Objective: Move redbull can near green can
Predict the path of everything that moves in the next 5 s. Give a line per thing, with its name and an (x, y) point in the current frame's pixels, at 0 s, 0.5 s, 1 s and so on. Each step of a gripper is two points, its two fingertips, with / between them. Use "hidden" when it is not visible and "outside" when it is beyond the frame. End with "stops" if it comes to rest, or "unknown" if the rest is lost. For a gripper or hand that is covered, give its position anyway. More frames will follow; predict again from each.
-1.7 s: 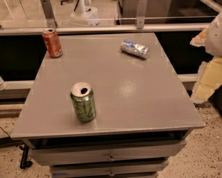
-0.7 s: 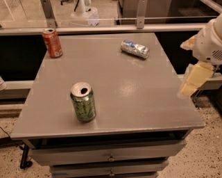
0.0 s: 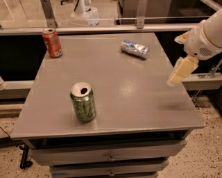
silver and blue Red Bull can: (135, 49) (135, 49) (135, 49) (135, 49) (135, 49) (135, 49) (135, 49) (134, 49) (133, 51) (132, 55) (133, 61)
robot gripper: (175, 40)/(169, 84) (172, 39)/(161, 77) (165, 39)/(152, 71) (157, 38)/(143, 66) (149, 38)/(134, 60) (145, 39)/(130, 61) (142, 46)/(129, 62) (139, 48)/(134, 57) (138, 50)/(136, 58) (138, 53)/(137, 61) (139, 58)/(138, 67)

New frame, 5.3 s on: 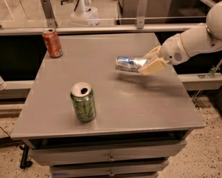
silver and blue Red Bull can: (133, 65) (130, 70) (124, 78) (125, 90) (126, 100) (123, 111) (118, 119) (114, 117) (111, 116) (109, 114) (108, 111)
green soda can: (83, 102) (83, 102) (83, 102) (83, 102) (83, 102) (83, 102) (83, 102) (83, 101) (82, 99) (82, 97) (81, 94)
robot gripper: (140, 61)/(139, 72) (137, 65)/(136, 76) (132, 71)/(133, 85) (132, 81)/(134, 97) (134, 89)/(137, 107) (129, 99)/(134, 117) (123, 106)/(130, 124) (120, 104)/(127, 122) (117, 103)/(124, 120) (115, 101)/(121, 118) (113, 99)/(120, 117)

